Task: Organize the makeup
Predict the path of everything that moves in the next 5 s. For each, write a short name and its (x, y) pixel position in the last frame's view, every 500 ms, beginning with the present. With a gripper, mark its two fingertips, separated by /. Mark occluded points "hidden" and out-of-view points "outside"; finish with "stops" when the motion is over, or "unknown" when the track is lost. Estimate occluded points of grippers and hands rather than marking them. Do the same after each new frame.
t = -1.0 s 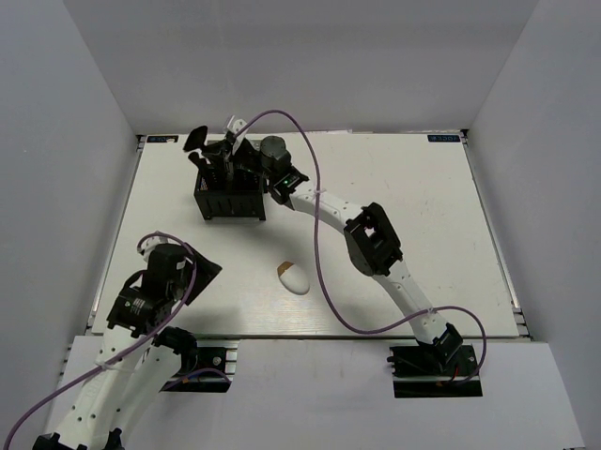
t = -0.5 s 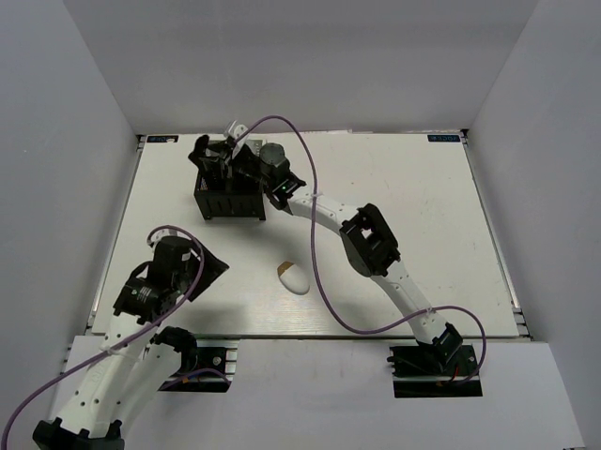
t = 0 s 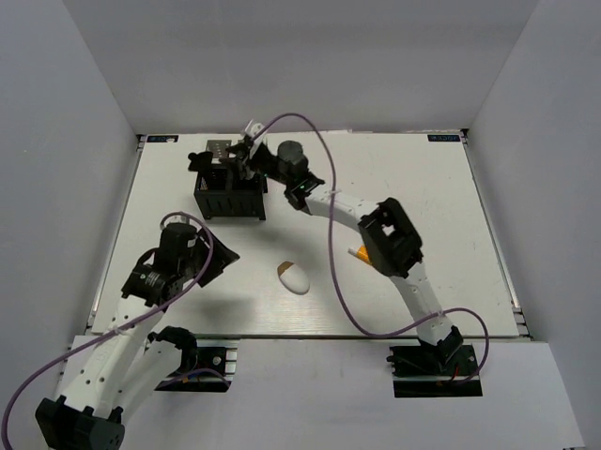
white oval bottle with brown cap: (293, 278) (293, 278) (293, 278) (292, 278) (300, 250) hidden hidden hidden hidden (249, 190) (249, 190)
robot's left gripper: (223, 269)/(238, 256) (257, 272)/(270, 264) (274, 280)/(301, 269) (281, 284)/(301, 276) (287, 242)/(310, 238) (232, 163)/(256, 156) (228, 166)/(249, 162) (226, 165)/(251, 161) (244, 158)/(244, 158) (212, 232)/(238, 221) (203, 260)/(227, 245)
robot's right gripper: (221, 156)/(227, 147) (328, 164)/(341, 152) (363, 215)/(380, 205) (367, 217)/(383, 207) (370, 217)/(385, 208) (369, 218)/(384, 208) (371, 217)/(386, 208) (367, 225)/(385, 212) (371, 233)/(378, 226) (359, 255)/(371, 238) (360, 256)/(365, 248)

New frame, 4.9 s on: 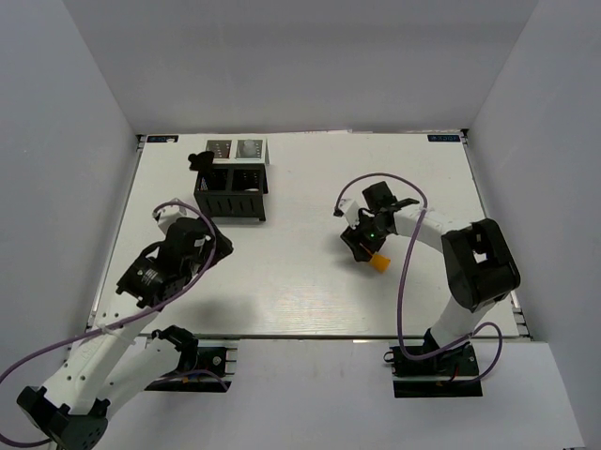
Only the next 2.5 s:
orange tube with white cap: (371, 259) (348, 230) (261, 151) (240, 170) (243, 178) (244, 178)
robot's left gripper: (205, 256)/(228, 241) (201, 270)/(223, 254) (203, 277)/(224, 259) (201, 280)/(223, 263) (202, 279)/(224, 262) (214, 251)/(226, 244)
robot's right gripper: (357, 259)/(366, 246) (338, 227)/(341, 220) (246, 146)/(248, 139) (226, 164)/(230, 156) (230, 171)/(239, 152) (291, 161)/(308, 137)

